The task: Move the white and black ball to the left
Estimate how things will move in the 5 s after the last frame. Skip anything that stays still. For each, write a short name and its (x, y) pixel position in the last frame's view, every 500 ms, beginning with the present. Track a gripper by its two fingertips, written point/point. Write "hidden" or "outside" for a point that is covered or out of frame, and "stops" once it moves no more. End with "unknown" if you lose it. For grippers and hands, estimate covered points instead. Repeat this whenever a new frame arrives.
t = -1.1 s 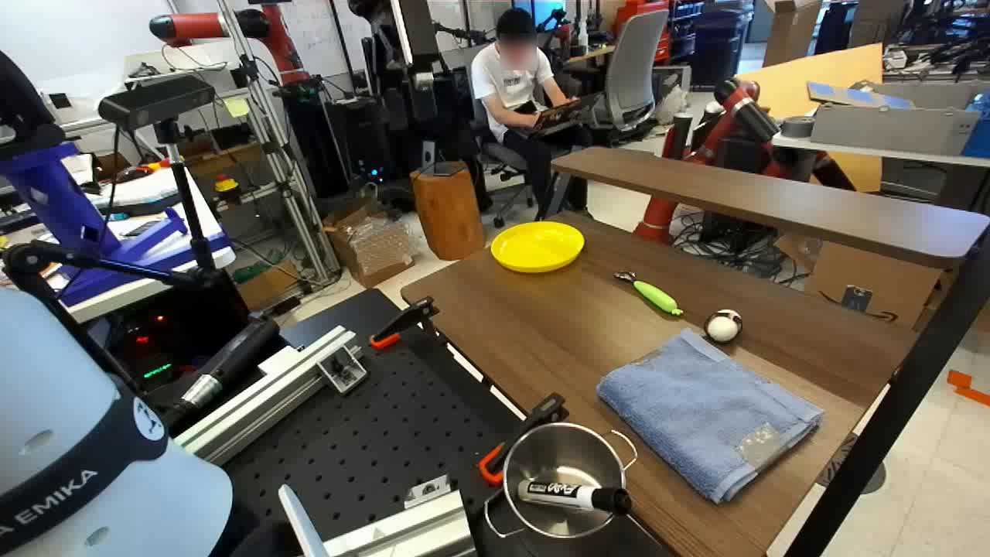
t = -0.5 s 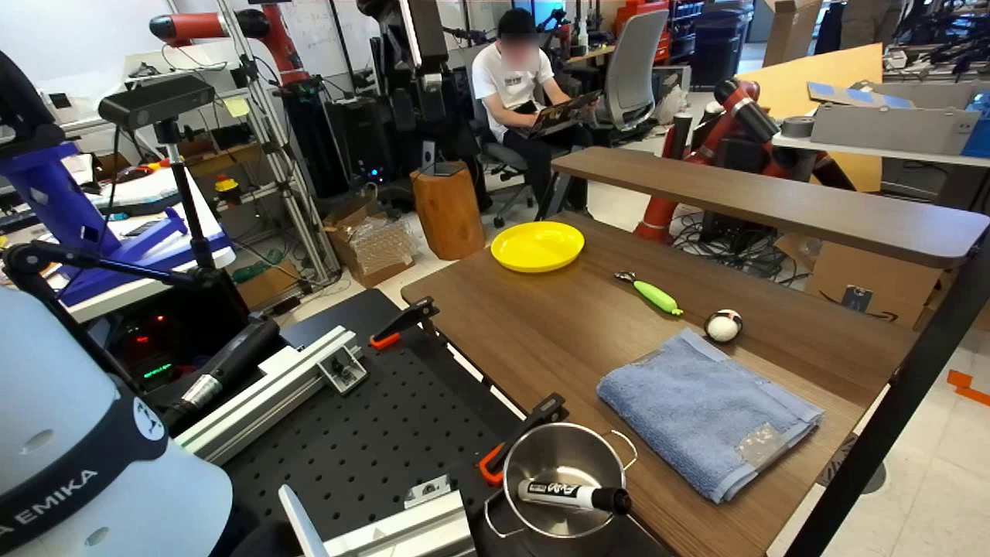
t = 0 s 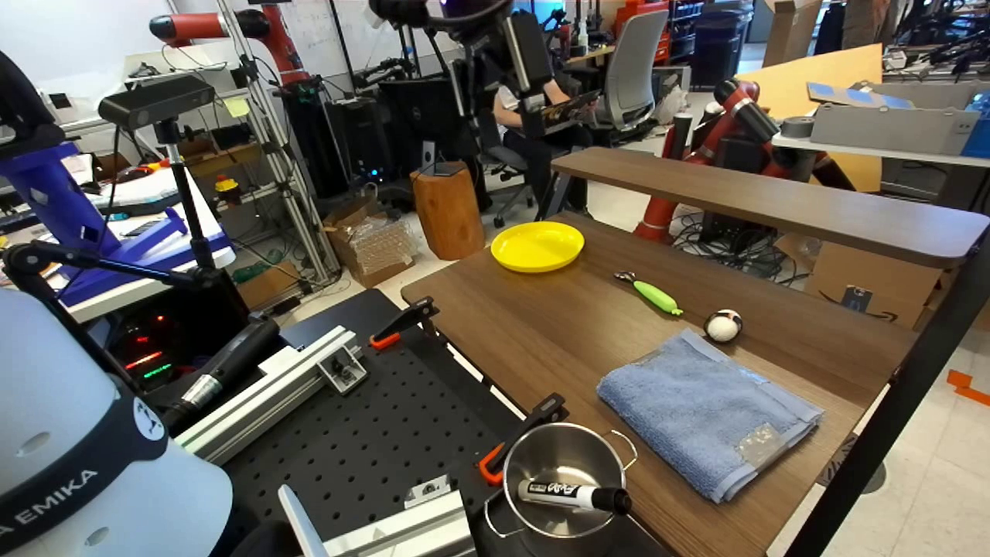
white and black ball: (724, 325) (724, 325) (724, 325) (724, 325) (724, 325) (725, 325) (732, 326) (731, 310) (688, 283) (584, 273) (517, 263)
gripper: (539, 136)/(499, 146) (630, 189)/(576, 187) (711, 229)/(645, 220) (752, 279)/(683, 260) (772, 317)/(702, 293) (766, 341)/(702, 316) (745, 339)/(717, 328) (741, 324)/(729, 320) (698, 292)/(686, 288) (588, 276)/(577, 274) (523, 268)/(514, 268)

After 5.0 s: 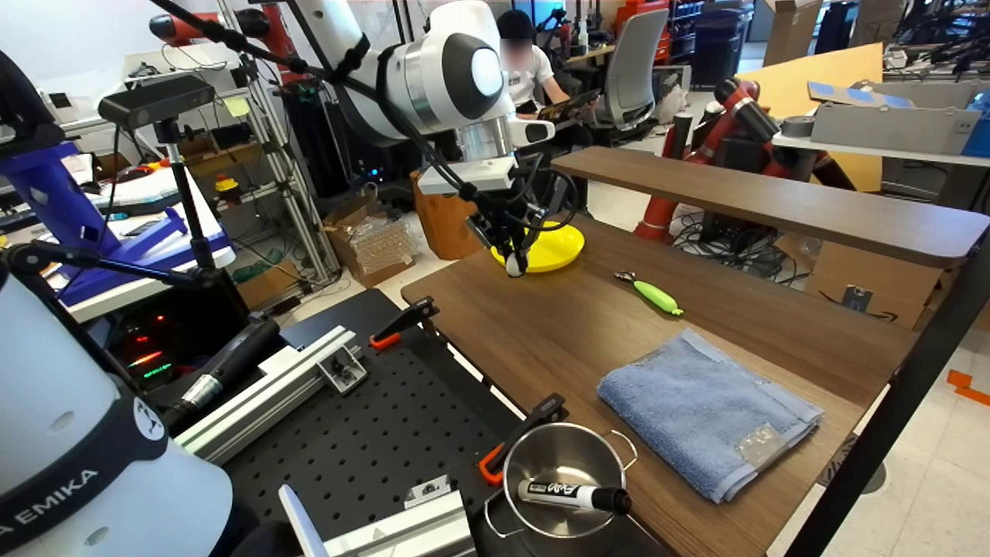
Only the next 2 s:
white and black ball: (517, 263) (497, 273) (507, 285) stops
gripper: (523, 268)/(514, 268) (502, 276)/(494, 277) (516, 286)/(498, 287) (532, 280)/(490, 284) (527, 258)/(482, 263)

